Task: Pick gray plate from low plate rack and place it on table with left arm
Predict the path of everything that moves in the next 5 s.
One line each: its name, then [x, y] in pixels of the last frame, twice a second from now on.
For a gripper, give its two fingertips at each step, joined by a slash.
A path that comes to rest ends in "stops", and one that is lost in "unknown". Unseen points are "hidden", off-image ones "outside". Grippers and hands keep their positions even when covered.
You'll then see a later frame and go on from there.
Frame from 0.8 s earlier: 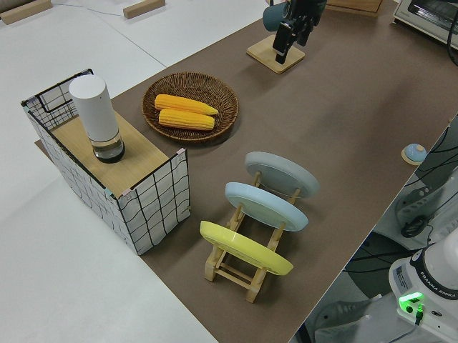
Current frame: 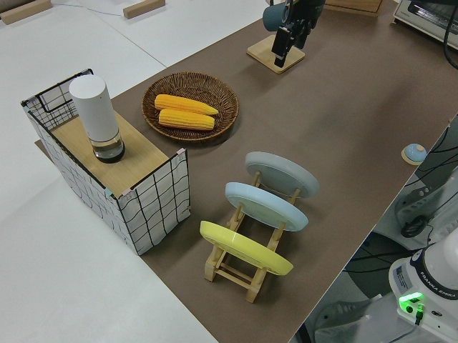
gray plate: [282, 174] [282, 174] [282, 174] [282, 174] [282, 174] [283, 173] [286, 169] [302, 141] [318, 114] [322, 114] [319, 122]
black robot gripper: [278, 66]/[298, 49] [271, 79]/[291, 64] [264, 92]/[283, 80] [262, 118]/[281, 110] [264, 140]/[279, 135] [267, 151]/[274, 146] [271, 158]/[273, 153] [287, 134]/[289, 130] [303, 111]/[306, 107] [308, 116]/[310, 111] [300, 116]/[306, 108]

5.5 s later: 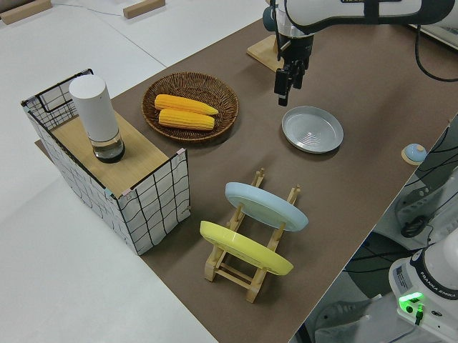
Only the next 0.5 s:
black robot gripper: [283, 105]/[297, 88] [274, 73]/[291, 56]

